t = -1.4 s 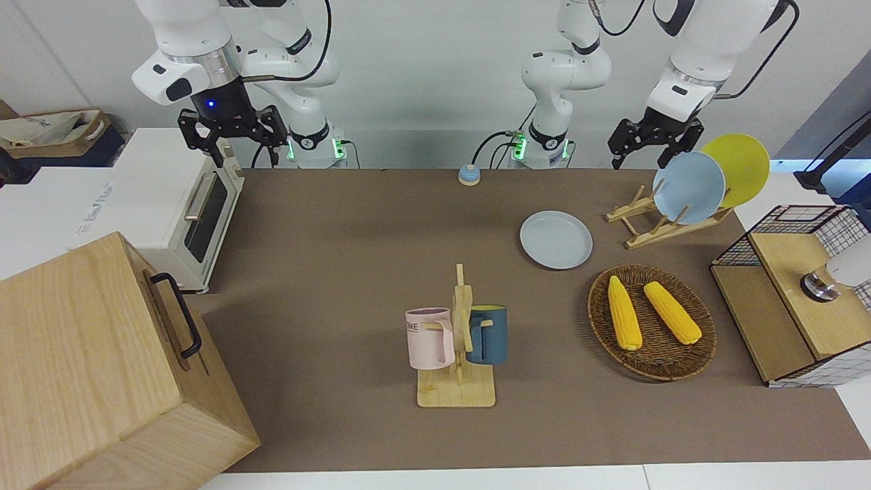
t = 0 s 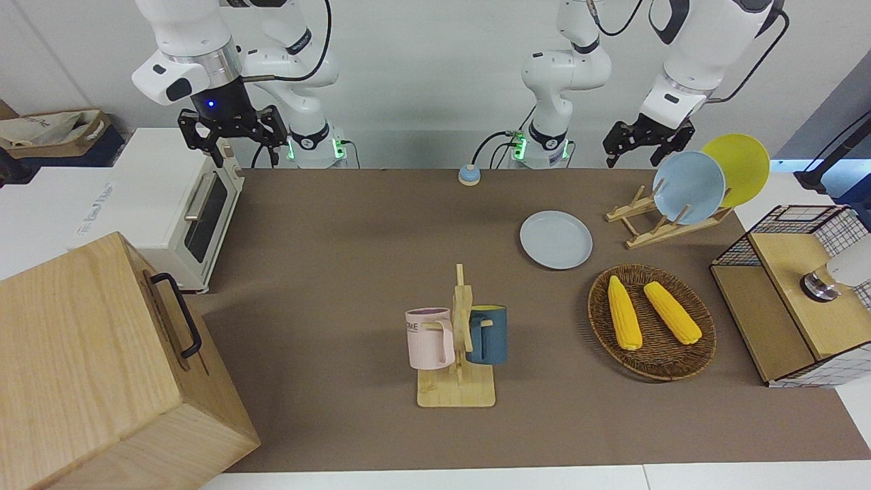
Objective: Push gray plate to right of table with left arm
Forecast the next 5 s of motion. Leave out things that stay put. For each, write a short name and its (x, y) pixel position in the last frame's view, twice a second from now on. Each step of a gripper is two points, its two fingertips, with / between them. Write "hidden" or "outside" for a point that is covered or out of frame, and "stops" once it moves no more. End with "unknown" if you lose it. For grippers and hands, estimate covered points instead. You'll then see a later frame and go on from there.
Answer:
gray plate: (555, 240) (555, 240) (555, 240) (555, 240) (555, 240) (555, 240) (547, 241) (528, 243) (496, 244) (449, 245) (419, 244)
right gripper: (610, 167)/(653, 166) (596, 189)/(637, 187) (583, 211)/(620, 209) (570, 232)/(604, 229) (568, 237)/(600, 236) (573, 240)/(592, 240) (574, 241)/(578, 241) (555, 241)/(559, 241) (523, 241)/(528, 241) (476, 241)/(480, 241) (446, 238)/(450, 238)

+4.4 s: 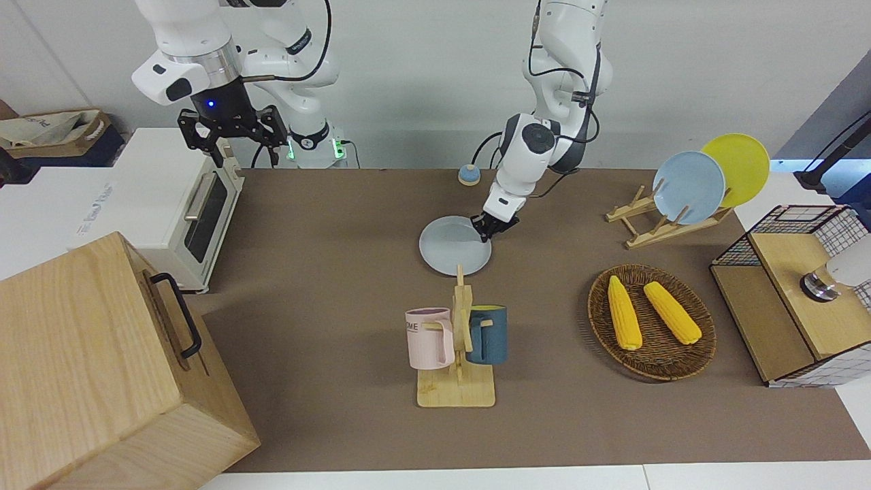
gray plate: (455, 245) (425, 244) (406, 243) (391, 242) (381, 241) stops
right gripper: (482, 241)/(486, 241) (452, 239)/(456, 239) (433, 237)/(437, 237) (419, 235)/(423, 235) (408, 234)/(412, 234) (398, 235)/(417, 232) (401, 234)/(432, 228) (431, 233)/(467, 226) (487, 222)/(525, 217) (548, 209)/(588, 207) (602, 189)/(644, 189)

